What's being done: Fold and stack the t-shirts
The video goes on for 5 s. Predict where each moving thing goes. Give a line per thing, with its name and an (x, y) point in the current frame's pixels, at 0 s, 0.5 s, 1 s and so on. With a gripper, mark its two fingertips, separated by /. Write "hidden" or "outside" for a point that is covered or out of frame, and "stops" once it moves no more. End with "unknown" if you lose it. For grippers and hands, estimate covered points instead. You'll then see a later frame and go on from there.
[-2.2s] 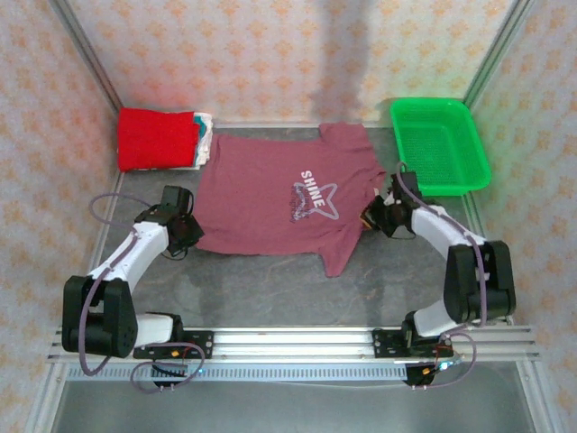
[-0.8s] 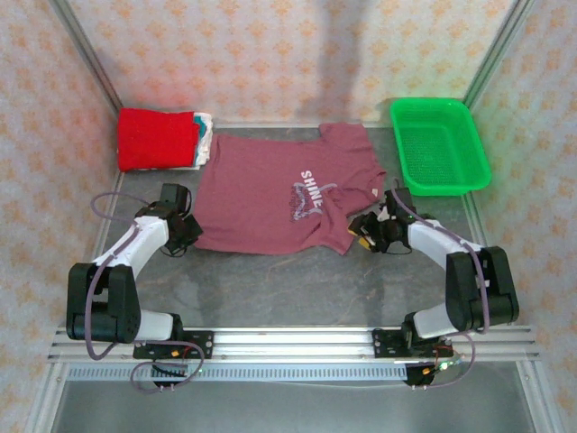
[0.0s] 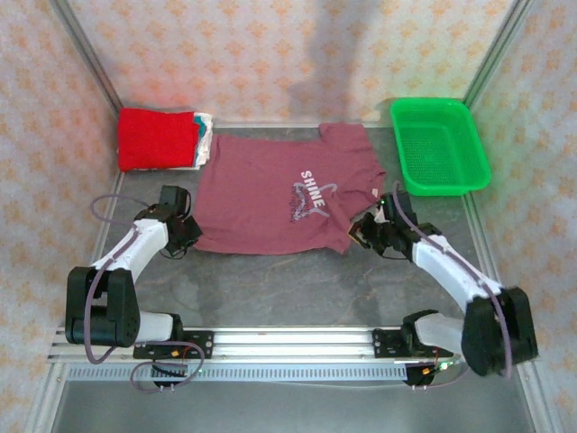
maroon printed t-shirt: (287, 191) (291, 197) (291, 198) (291, 198) (291, 198) (292, 200) (294, 201) (296, 205) (298, 210) (298, 204) (298, 199)
left gripper: (196, 241)/(198, 238) (196, 241)/(198, 238) (197, 243)/(200, 240) (198, 244)/(201, 242) (198, 244)/(201, 242) (198, 244)/(201, 242) (197, 247)/(199, 244) (196, 253)/(199, 250) (197, 255)/(199, 252) (198, 238)/(201, 235) (202, 225)/(204, 222)
right gripper: (349, 235)/(364, 247) (348, 263)/(360, 272) (353, 258)/(367, 269) (358, 252)/(374, 266) (364, 254)/(372, 260) (371, 267)/(374, 271) (383, 274)/(385, 278) (393, 274)/(395, 277) (398, 269)/(400, 272) (391, 241)/(393, 245) (381, 215)/(384, 219)

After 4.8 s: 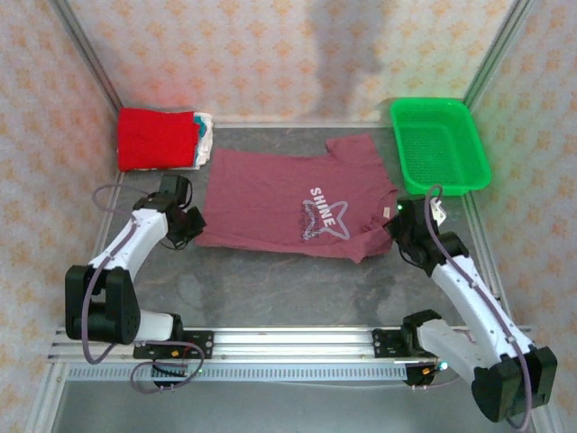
left gripper: (200, 232)/(203, 229) (204, 215)/(206, 212) (206, 209)/(208, 207) (209, 193)/(212, 190) (200, 210)/(214, 205) (209, 229)/(229, 222) stops
right gripper: (383, 226)/(386, 229) (379, 200)/(381, 204) (373, 185)/(376, 189) (369, 165)/(372, 169) (359, 181)/(371, 192) (347, 205)/(367, 219) (345, 206)/(359, 217) (343, 204)/(359, 216) (342, 206)/(356, 218) (341, 212)/(349, 220) (337, 199)/(345, 206)

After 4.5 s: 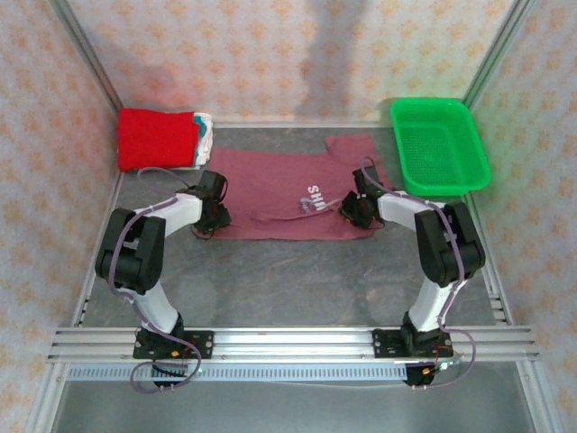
maroon printed t-shirt: (295, 192) (295, 192) (295, 191) (296, 191) (296, 191) (296, 191) (296, 191) (296, 192) (301, 196) (305, 201) (300, 207)
right gripper: (341, 212)/(349, 220) (337, 199)/(345, 206) (332, 186)/(342, 192) (338, 178)/(351, 187) (380, 196)/(392, 209) (380, 214)/(392, 228) (376, 214)/(386, 229) (372, 220)/(379, 231) (381, 222)/(388, 234) (388, 221)/(396, 233) (391, 208)/(401, 221)

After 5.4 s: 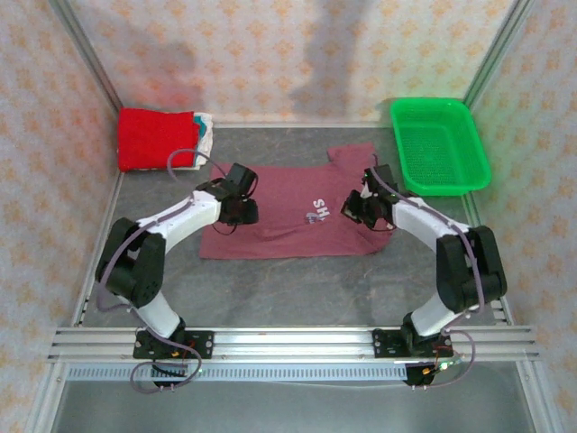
maroon printed t-shirt: (300, 207) (300, 207) (300, 207) (301, 207) (301, 207) (302, 210) (302, 215) (299, 232) stops
left gripper: (240, 225)/(257, 222) (265, 232)/(281, 230) (262, 230)/(278, 227) (246, 213)/(263, 212) (241, 200)/(258, 198) (233, 211)/(252, 207) (225, 221)/(245, 215) (216, 225)/(237, 217) (201, 188)/(221, 180) (203, 199)/(225, 189) (205, 194)/(224, 185)
right gripper: (343, 212)/(358, 223) (339, 213)/(354, 223) (346, 212)/(360, 223) (351, 208)/(364, 219) (352, 188)/(368, 201) (354, 195)/(372, 208) (356, 201)/(375, 215) (354, 203)/(377, 218) (345, 158)/(362, 167) (339, 150)/(359, 158) (342, 155)/(365, 164)

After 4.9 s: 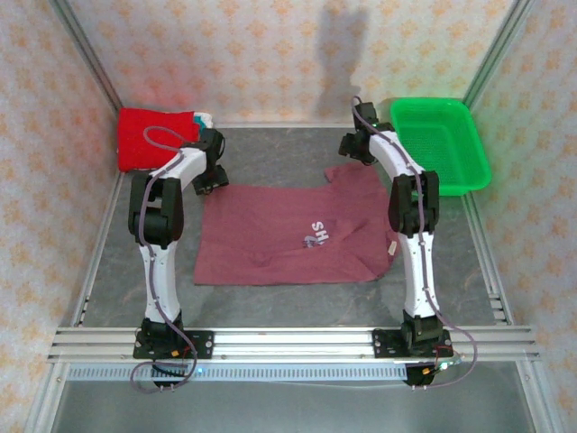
maroon printed t-shirt: (299, 231) (298, 231) (297, 230) (296, 222) (295, 209) (295, 197) (294, 200) (291, 208) (288, 215) stops
left gripper: (205, 194)/(225, 185) (207, 192)/(221, 186) (210, 191)/(216, 188) (211, 182)/(215, 181) (212, 169)/(215, 167) (212, 156)/(215, 154) (206, 175)/(209, 173) (204, 185)/(207, 183) (201, 197)/(205, 195) (200, 208)/(207, 206) (209, 194)/(229, 189)
right gripper: (340, 154)/(365, 164) (349, 157)/(365, 163) (357, 160)/(365, 163) (360, 152)/(365, 154) (360, 138)/(364, 140) (360, 124)/(363, 125) (363, 136)/(366, 139) (364, 155)/(368, 158) (366, 177)/(371, 182) (362, 190)/(370, 199) (332, 173)/(352, 180)

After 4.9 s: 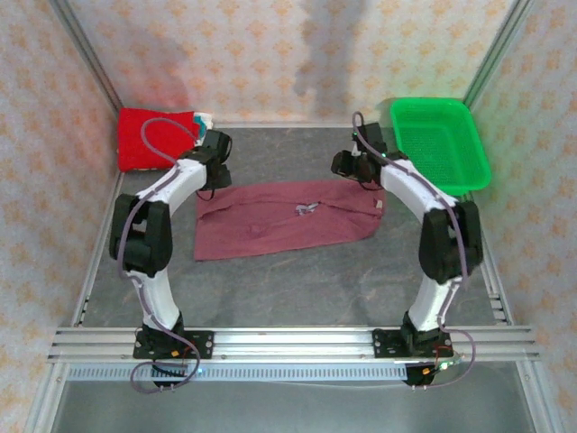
maroon printed t-shirt: (286, 217) (286, 217) (286, 217) (286, 217) (285, 217) (284, 221) (288, 234) (286, 236) (286, 236) (293, 235) (300, 234)
left gripper: (210, 190)/(230, 186) (203, 207)/(224, 201) (198, 216)/(221, 210) (198, 216)/(221, 210) (197, 216)/(220, 210) (196, 226)/(218, 218) (202, 255)/(225, 246) (223, 252)/(242, 247) (239, 207)/(257, 204) (239, 239)/(255, 236) (239, 271)/(253, 269)
right gripper: (333, 171)/(352, 179) (330, 178)/(351, 185) (329, 182)/(351, 189) (327, 201)/(351, 207) (327, 216)/(351, 222) (338, 213)/(359, 222) (354, 204)/(369, 216) (350, 192)/(366, 204) (355, 190)/(370, 203) (342, 183)/(357, 195) (329, 176)/(343, 187)

